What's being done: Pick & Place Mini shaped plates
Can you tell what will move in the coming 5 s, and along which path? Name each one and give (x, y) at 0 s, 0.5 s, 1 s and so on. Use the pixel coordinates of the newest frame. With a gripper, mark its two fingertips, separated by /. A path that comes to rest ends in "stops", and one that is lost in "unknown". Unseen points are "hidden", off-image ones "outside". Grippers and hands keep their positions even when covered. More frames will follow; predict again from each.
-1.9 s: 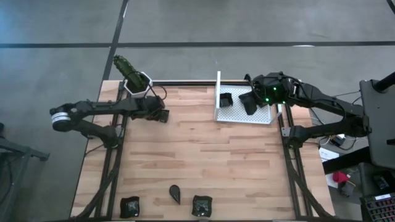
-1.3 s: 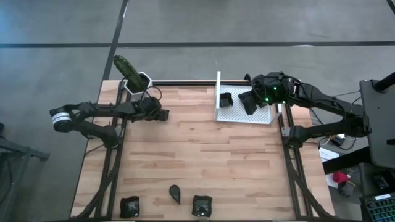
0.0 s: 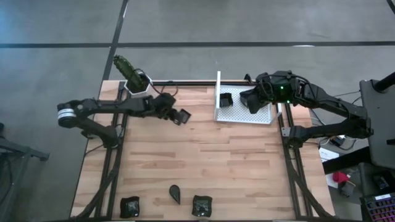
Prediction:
small black square dish: (183, 116) (208, 135) (216, 145) (215, 146) (215, 146) (215, 146) (215, 146) (215, 146) (215, 146) (216, 147) (219, 143)
robot's left gripper: (180, 114)/(180, 114) (207, 133)/(207, 133) (215, 141)/(215, 141) (213, 142)/(213, 143) (211, 138)/(212, 140) (201, 119)/(201, 122) (194, 116)/(195, 118) stops
robot's right gripper: (240, 94)/(240, 94) (240, 94)/(240, 94) (241, 97)/(241, 97) (241, 97)/(241, 97) (237, 107)/(237, 107) (230, 128)/(230, 128) (221, 135)/(221, 132) (217, 141)/(217, 138) (216, 142)/(215, 139) (217, 142)/(217, 141) (221, 143)/(221, 143)

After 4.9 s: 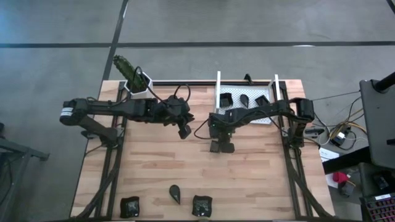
small black square dish: (216, 147) (231, 128) (246, 108) (258, 94) (259, 95) (260, 96) (261, 96) (261, 95) (262, 93) stops
robot's right gripper: (218, 143)/(218, 143) (231, 128)/(231, 128) (250, 100)/(250, 100) (263, 93)/(263, 93) (265, 95)/(265, 95) (267, 96)/(267, 96) (267, 97)/(267, 97) (266, 98)/(268, 96) (258, 96)/(260, 95) (250, 91)/(253, 89) (254, 94)/(258, 92)

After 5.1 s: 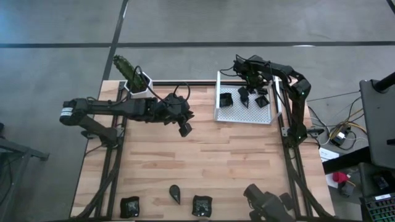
small black square dish: (262, 92) (262, 92) (262, 92) (262, 92) (262, 97) (262, 101) (262, 102) (262, 102) hidden hidden hidden
robot's left gripper: (193, 113)/(194, 115) (193, 113)/(194, 115) (193, 113)/(194, 115) (193, 113)/(194, 115) (193, 113)/(194, 115) (193, 113)/(194, 115) (193, 113)/(194, 115) (186, 118)/(187, 120) (169, 151)/(170, 153) (140, 183)/(140, 186) (128, 194)/(127, 197)
robot's right gripper: (255, 94)/(258, 91) (255, 95)/(258, 93) (259, 92)/(259, 92) (259, 93)/(259, 93) (261, 103)/(261, 103) (260, 104)/(260, 104) (258, 105)/(261, 103) (256, 101)/(259, 100) (245, 103)/(246, 102) (243, 109)/(245, 107) (242, 110)/(243, 108)

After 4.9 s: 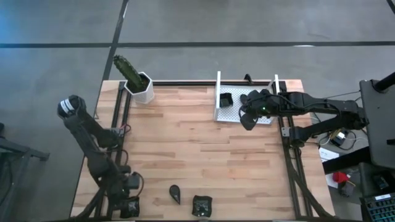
black wavy square plate: (130, 207) (130, 207) (130, 207) (135, 200) (145, 191) (169, 173) (193, 155) (207, 144) stops
robot's left gripper: (128, 196)/(127, 198) (130, 198)/(130, 200) (132, 198)/(132, 200) (132, 203)/(132, 204) (146, 180)/(146, 180) (174, 144)/(174, 144) (203, 138)/(203, 138) (207, 139)/(207, 139) (207, 138)/(207, 140) (209, 120)/(210, 122) (194, 101)/(195, 104)
robot's right gripper: (242, 110)/(243, 108) (242, 110)/(243, 108) (242, 110)/(243, 108) (242, 110)/(243, 108) (242, 110)/(243, 108) (242, 109)/(243, 108) (242, 110)/(243, 108) (242, 110)/(243, 108) (242, 110)/(243, 108) (240, 112)/(241, 111) (224, 125)/(225, 123)

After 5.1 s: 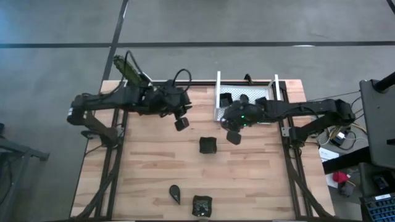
black wavy square plate: (208, 145) (208, 145) (208, 145) (211, 145) (213, 146) (226, 122) (236, 97) (230, 97) (226, 97) (225, 98) (225, 100)
robot's left gripper: (191, 103)/(192, 105) (180, 103)/(181, 105) stops
robot's right gripper: (222, 126)/(223, 124) (212, 133)/(213, 129) (212, 141)/(212, 137) (211, 139)/(211, 136) (213, 142)/(213, 142) (230, 121)/(230, 121) (246, 97)/(246, 97) (233, 97)/(233, 97) (229, 99)/(229, 99) (228, 99)/(230, 99) (228, 95)/(231, 95)

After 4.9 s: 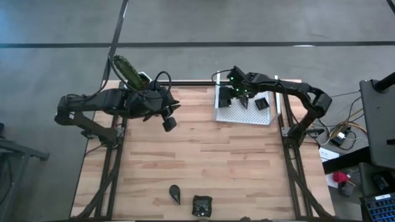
black wavy square plate: (202, 206) (202, 206) (202, 206) (202, 206) (202, 206) (202, 206) (202, 206) (203, 203) (209, 190) (218, 166) (231, 113)
robot's left gripper: (179, 102)/(180, 105) (179, 102)/(180, 105) (180, 107)/(181, 110) (179, 133)/(179, 136) (174, 149)/(174, 152) (173, 150)/(172, 153) (172, 150)/(171, 153) (171, 150)/(171, 153) (171, 150)/(171, 153) (171, 149)/(171, 152) (173, 141)/(173, 144)
robot's right gripper: (227, 97)/(231, 97) (229, 94)/(231, 93) (230, 125)/(230, 125) (228, 172)/(228, 172) (220, 188)/(220, 188) (214, 193)/(213, 189) (206, 197)/(205, 192) (205, 199)/(205, 194) (206, 196)/(206, 196) (223, 161)/(224, 161) (241, 112)/(241, 112)

